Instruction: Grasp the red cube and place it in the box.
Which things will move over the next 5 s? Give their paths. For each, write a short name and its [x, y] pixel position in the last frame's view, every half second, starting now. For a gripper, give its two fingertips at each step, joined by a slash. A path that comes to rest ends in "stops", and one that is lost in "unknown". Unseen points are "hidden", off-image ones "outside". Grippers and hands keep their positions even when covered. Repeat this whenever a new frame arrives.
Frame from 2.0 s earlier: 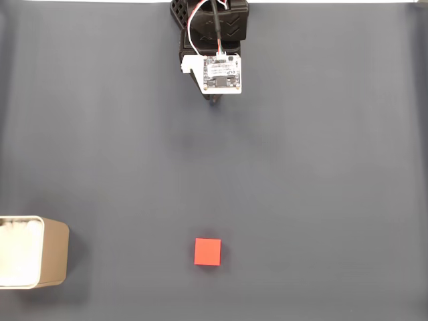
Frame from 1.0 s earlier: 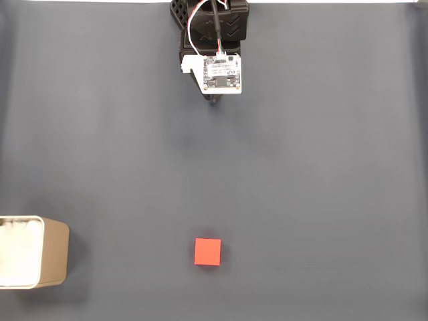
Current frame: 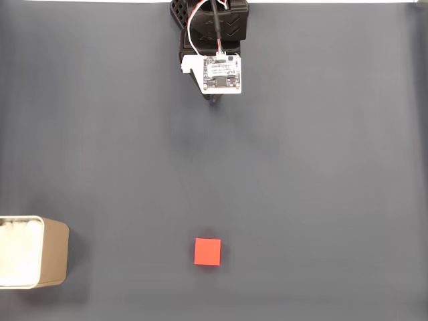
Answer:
black robot gripper: [211, 102]/[215, 102] [211, 102]/[215, 102] [208, 112]/[215, 114] [210, 129]/[218, 130] [212, 145]/[221, 146] [213, 161]/[224, 163] [211, 183]/[222, 186] [201, 206]/[221, 208] [195, 224]/[243, 229] [191, 237]/[245, 242] [189, 245]/[244, 251]

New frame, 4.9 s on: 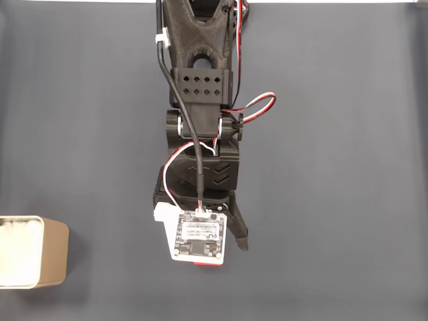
red cube: [207, 251] hidden hidden hidden hidden hidden hidden hidden hidden [201, 246] [177, 249]
black robot gripper: [189, 244]/[244, 250] [189, 249]/[242, 255] [191, 249]/[241, 254] [193, 249]/[241, 253] [193, 252]/[241, 257] [193, 253]/[239, 258] [195, 253]/[226, 257] [196, 253]/[221, 256] [195, 253]/[220, 255] [189, 248]/[215, 251] [163, 247]/[192, 254]

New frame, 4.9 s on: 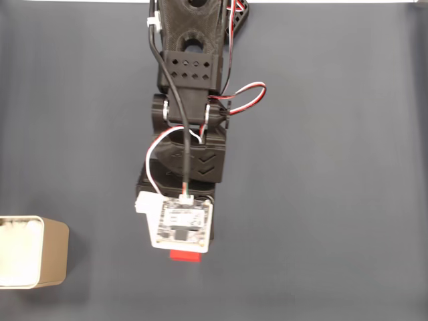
red cube: [187, 245] [141, 261] [88, 272] [54, 266] [30, 260] [15, 254] [8, 251] [5, 249] [3, 247] [12, 253] [25, 259]
black robot gripper: [173, 245]/[201, 249] [124, 257]/[158, 270] [71, 265]/[105, 285] [36, 257]/[66, 280] [11, 250]/[39, 275] [2, 243]/[21, 270] [0, 239]/[12, 266] [0, 237]/[8, 264] [0, 235]/[5, 262] [0, 234]/[23, 266] [0, 232]/[52, 272]

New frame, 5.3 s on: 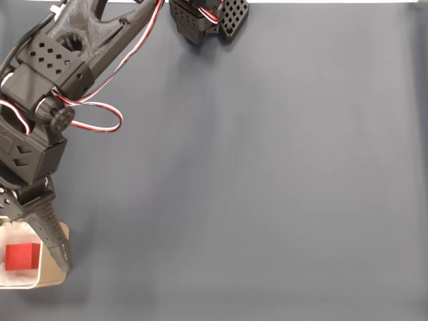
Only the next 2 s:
black robot gripper: [0, 233]/[68, 271] [0, 233]/[67, 271] [29, 253]/[39, 257] [179, 173]/[188, 174] [210, 119]/[215, 120]

